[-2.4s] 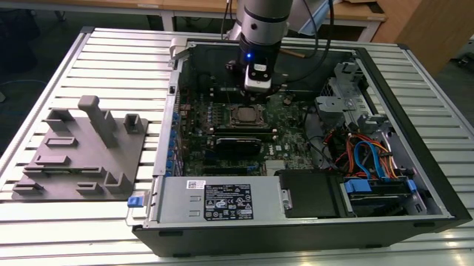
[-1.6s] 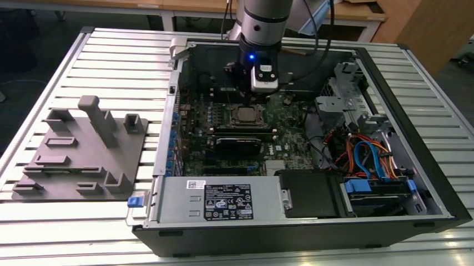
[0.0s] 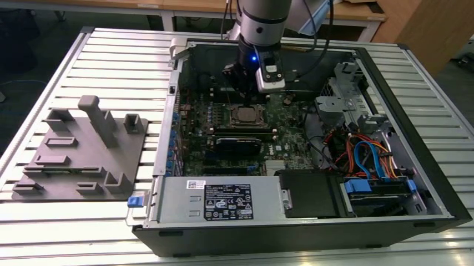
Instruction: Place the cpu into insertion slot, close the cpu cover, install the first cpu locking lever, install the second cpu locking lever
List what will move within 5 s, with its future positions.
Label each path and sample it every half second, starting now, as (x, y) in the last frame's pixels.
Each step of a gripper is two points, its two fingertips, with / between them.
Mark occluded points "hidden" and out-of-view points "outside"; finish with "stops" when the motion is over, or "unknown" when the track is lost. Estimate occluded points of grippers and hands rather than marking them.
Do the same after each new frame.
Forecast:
gripper: (247, 109)/(246, 109) (246, 106)/(246, 106) (246, 106)/(246, 106) (246, 106)/(245, 106) (245, 106)/(245, 106) (245, 105)/(245, 105) (245, 103)/(245, 103) (245, 103)/(245, 103) (245, 102)/(245, 102) (243, 102)/(243, 102) (239, 102)/(239, 102)

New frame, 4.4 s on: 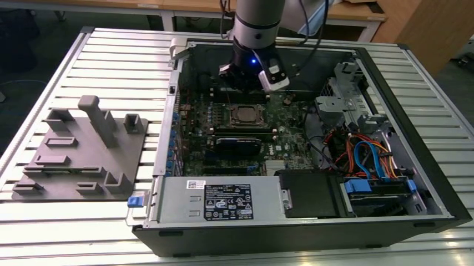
gripper: (244, 102)/(244, 102) (240, 102)/(240, 102) (239, 102)/(239, 102) (239, 103)/(239, 103) (238, 103)/(238, 103) (234, 103)/(234, 103) (233, 103)/(233, 103) (233, 103)/(233, 103) (233, 103)/(233, 103) (231, 103)/(231, 103) (227, 103)/(227, 103)

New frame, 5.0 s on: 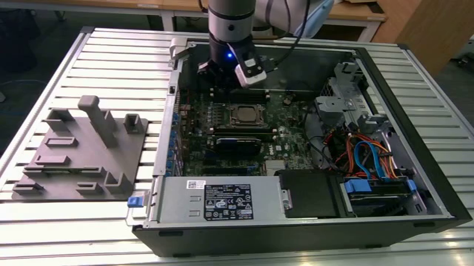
gripper: (227, 103)/(227, 103) (224, 102)/(224, 102) (223, 101)/(223, 101) (222, 99)/(222, 99) (221, 97)/(221, 97) (221, 95)/(221, 95) (221, 93)/(221, 93) (222, 93)/(222, 93) (225, 93)/(225, 93) stops

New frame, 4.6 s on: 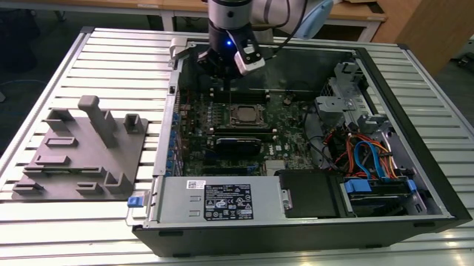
metal cpu locking lever: (230, 97) (230, 97) (231, 97) (232, 97) (241, 99) stops
gripper: (226, 93)/(226, 93) (227, 93)/(227, 93) (227, 93)/(227, 93) (229, 93)/(229, 93) (231, 93)/(231, 93) (233, 93)/(233, 93) stops

